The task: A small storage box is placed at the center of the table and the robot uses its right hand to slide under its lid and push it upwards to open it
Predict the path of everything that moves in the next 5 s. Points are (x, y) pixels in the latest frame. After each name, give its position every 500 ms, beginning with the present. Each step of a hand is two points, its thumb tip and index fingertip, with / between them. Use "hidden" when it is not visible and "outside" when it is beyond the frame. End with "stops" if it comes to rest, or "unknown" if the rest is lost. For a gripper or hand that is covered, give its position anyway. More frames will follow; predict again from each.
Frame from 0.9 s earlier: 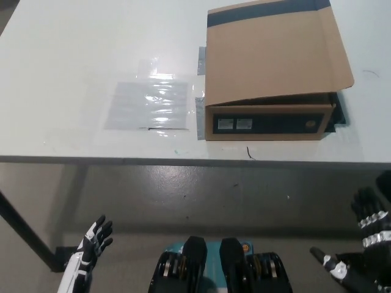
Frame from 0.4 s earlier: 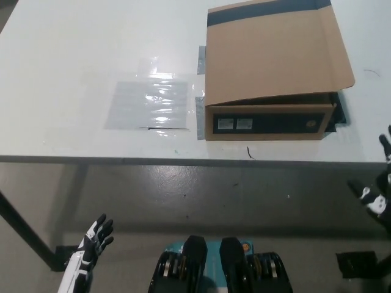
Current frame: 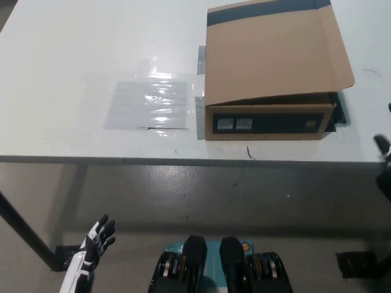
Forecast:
brown cardboard box lid: (274, 51) (274, 51) (275, 51) (275, 49) (273, 51) (274, 50) (274, 49) (274, 49) (272, 49) (272, 42) (273, 39)
left robot hand: (88, 237)/(106, 216) (93, 239)/(112, 218) (96, 241)/(114, 220) (97, 241)/(115, 220) (98, 242)/(117, 222) (98, 241)/(117, 220) (100, 239)/(119, 219) stops
right robot hand: (377, 137)/(390, 106) (389, 104)/(390, 71) (356, 93)/(384, 63) (378, 88)/(390, 61) outside (386, 77)/(390, 60) (384, 90)/(390, 51) (352, 71)/(378, 59) (341, 69)/(367, 53) (344, 52)/(374, 30) (323, 55)/(351, 36)

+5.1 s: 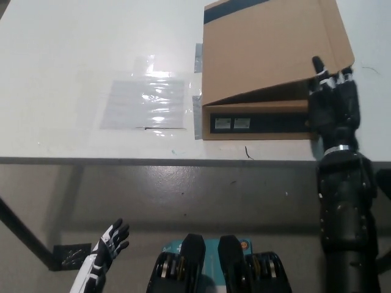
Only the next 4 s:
brown cardboard box lid: (273, 40) (272, 34) (213, 34) (134, 47) (134, 44) (135, 46) (136, 46) (131, 49) (142, 48)
left robot hand: (101, 240)/(121, 220) (101, 240)/(121, 220) (104, 240)/(124, 221) (107, 235)/(127, 215) (110, 235)/(131, 216) (112, 238)/(132, 219) (113, 244)/(133, 225) (112, 251)/(131, 233) (109, 273)/(128, 255)
right robot hand: (316, 59)/(342, 40) (288, 48)/(313, 26) (210, 34)/(241, 1) (120, 95)/(146, 75) (118, 89)/(144, 55) (165, 90)/(193, 45) (271, 120)/(302, 66) (354, 290)/(374, 242) (342, 289)/(345, 273)

